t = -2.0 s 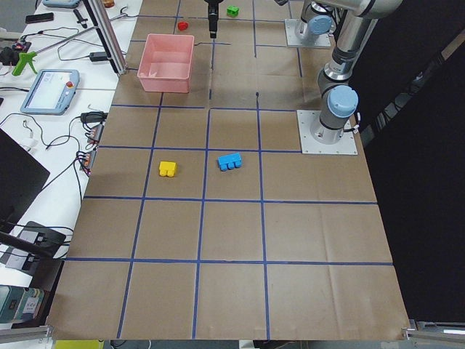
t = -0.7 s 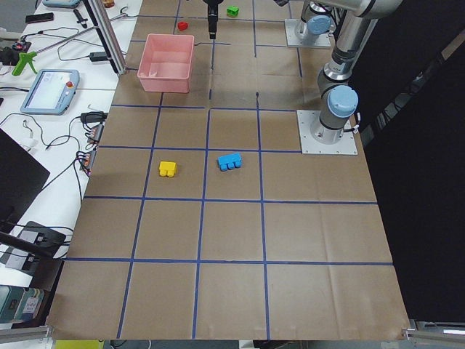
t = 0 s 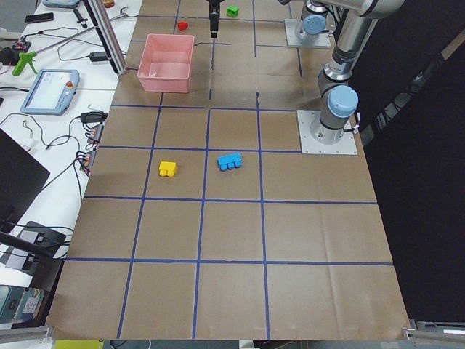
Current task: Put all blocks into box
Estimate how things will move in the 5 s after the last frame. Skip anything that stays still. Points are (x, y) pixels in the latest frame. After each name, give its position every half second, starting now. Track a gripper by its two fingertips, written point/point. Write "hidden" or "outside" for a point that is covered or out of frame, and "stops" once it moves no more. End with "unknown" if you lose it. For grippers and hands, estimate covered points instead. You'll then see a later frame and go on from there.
blue toy block: (230, 161) (230, 161) (230, 161) (230, 161) (230, 161) (230, 161) (230, 161) (229, 161) (228, 159) (227, 158) (225, 145)
robot's left gripper: (214, 38)/(214, 22) (213, 45)/(211, 28) (216, 74)/(211, 56) (220, 102)/(216, 82) (226, 125)/(221, 106) (231, 153)/(225, 135) (230, 167)/(227, 149) (229, 171)/(227, 154) (230, 171)/(228, 158) (229, 166)/(229, 162) (226, 154)/(226, 151)
robot's right gripper: outside outside outside outside outside (238, 7)/(227, 3) (240, 12)/(228, 9) (239, 13)/(228, 10) (240, 14)/(228, 11) (240, 14)/(229, 11) (237, 11)/(229, 9)

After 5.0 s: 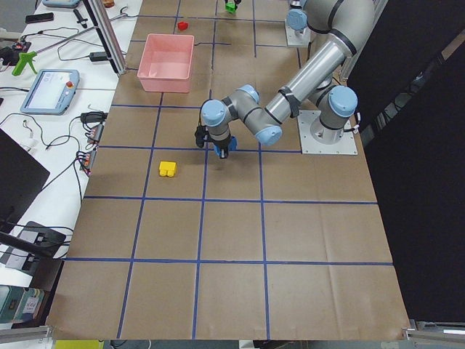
blue toy block: (225, 145) (212, 110) (190, 75) (173, 56) (171, 57) (174, 65) (174, 65) hidden hidden (174, 65) (174, 65)
green toy block: (230, 7) hidden hidden hidden hidden hidden hidden hidden hidden (184, 65) (184, 65)
robot's left gripper: (226, 154)/(226, 151) (211, 118)/(212, 115) (188, 84)/(189, 81) (170, 61)/(171, 59) (167, 60)/(169, 53) (165, 63)/(168, 48) (164, 77)/(163, 62) (179, 105)/(174, 88) (193, 129)/(188, 113) (186, 143)/(185, 126) (186, 150)/(186, 134)
robot's right gripper: (237, 11)/(229, 9) outside outside outside outside outside (187, 14)/(188, 9) (178, 45)/(180, 38) (177, 53)/(181, 43) (183, 32)/(186, 23) (185, 8)/(187, 0)

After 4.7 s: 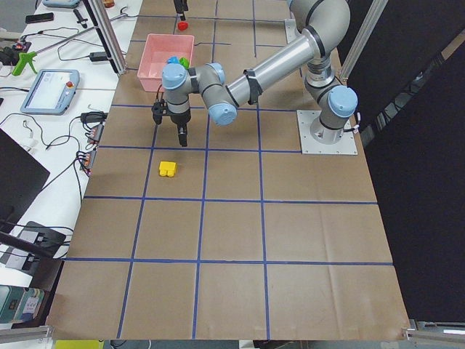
yellow toy block: (168, 169) (168, 169) (168, 169) (168, 169) (168, 169) (168, 169) (168, 160) (169, 151) (169, 121) (169, 93) (172, 88)
robot's left gripper: (185, 146)/(185, 129) (183, 154)/(183, 138) (167, 165)/(169, 149) (166, 174)/(169, 158) (168, 176)/(170, 160) (169, 175)/(171, 161) (169, 174)/(172, 164) (171, 166)/(173, 155) (171, 127)/(174, 117) (169, 84)/(168, 76) (173, 63)/(169, 55)
robot's right gripper: (185, 22)/(188, 13) (185, 5)/outside (184, 8)/(182, 1) (180, 18)/(177, 11) (184, 27)/(180, 21) (188, 31)/(184, 25) (187, 30)/(185, 27) (185, 26)/(183, 24) (187, 10)/(186, 7) outside outside

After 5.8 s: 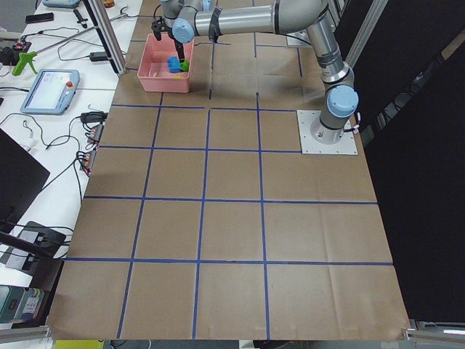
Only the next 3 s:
robot's left gripper: (183, 63)/(179, 50) (196, 63)/(195, 49) (209, 49)/(207, 33) (215, 38)/(214, 22) (223, 36)/(221, 22) stops
robot's right gripper: outside (190, 7)/(191, 3) (181, 35)/(182, 31) (178, 53)/(180, 47) (177, 46)/(180, 36) (187, 16)/(189, 7) (209, 0)/outside

